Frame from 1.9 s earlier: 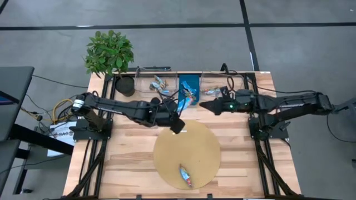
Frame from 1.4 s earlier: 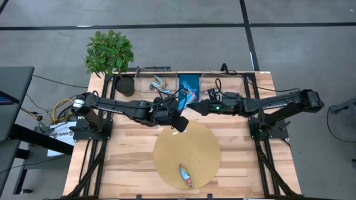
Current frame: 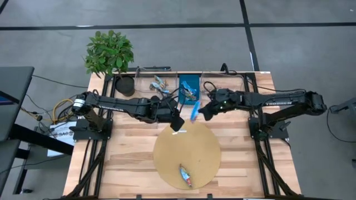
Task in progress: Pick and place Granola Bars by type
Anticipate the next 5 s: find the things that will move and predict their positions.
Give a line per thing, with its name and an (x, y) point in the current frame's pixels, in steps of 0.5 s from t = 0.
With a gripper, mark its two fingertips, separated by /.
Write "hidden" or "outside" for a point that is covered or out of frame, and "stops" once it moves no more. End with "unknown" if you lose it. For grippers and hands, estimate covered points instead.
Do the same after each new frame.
blue and red granola bar: (195, 111) hidden hidden hidden hidden (226, 91) stops
robot's left gripper: (171, 109)/(177, 114) (176, 121)/(180, 127) (179, 120)/(184, 126) (178, 140)/(179, 147) (180, 166)/(179, 171) (180, 166)/(179, 171) (187, 163)/(185, 168) (188, 161)/(186, 165) (190, 162)/(187, 166) (188, 164)/(186, 169) (186, 166)/(185, 167)
robot's right gripper: (197, 111)/(197, 111) (221, 90)/(221, 90) (224, 85)/(227, 84) (210, 108)/(213, 102) (213, 129)/(214, 122) (213, 134)/(214, 127) stops

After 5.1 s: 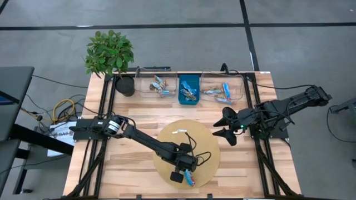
blue and red granola bar: (188, 176) hidden (183, 100) (190, 84) (194, 87) (194, 88) hidden hidden hidden hidden (214, 90)
robot's left gripper: (185, 166)/(185, 166) (188, 146)/(188, 146) (174, 101)/(174, 101) (177, 88)/(177, 88) (181, 90)/(181, 90) (180, 89)/(182, 90) (170, 90)/(178, 95) (183, 92)/(188, 99) (184, 92)/(189, 98) (183, 95)/(187, 102) (181, 97)/(186, 103)
robot's right gripper: (213, 134)/(213, 126) (211, 128)/(213, 122) (206, 110)/(210, 109) (191, 92)/(190, 92) (188, 89)/(187, 88) (187, 91)/(187, 90) (196, 101)/(196, 101) (223, 88)/(224, 88) (223, 87)/(226, 86) (219, 92)/(224, 89) (226, 111)/(224, 106)

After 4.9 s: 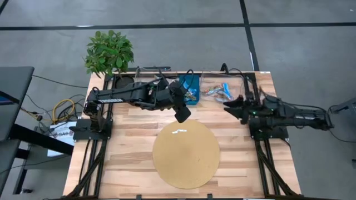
robot's left gripper: (182, 96)/(186, 102) (179, 97)/(184, 103) (178, 98)/(183, 104) (177, 99)/(181, 105) (176, 117)/(177, 124) (166, 143)/(165, 149) (148, 141)/(146, 146) (142, 134)/(139, 139) (139, 125)/(137, 131) (137, 124)/(135, 131) (138, 128)/(136, 134)
robot's right gripper: (223, 108)/(223, 103) (229, 119)/(226, 113) (224, 130)/(222, 123) (223, 130)/(222, 126) stops

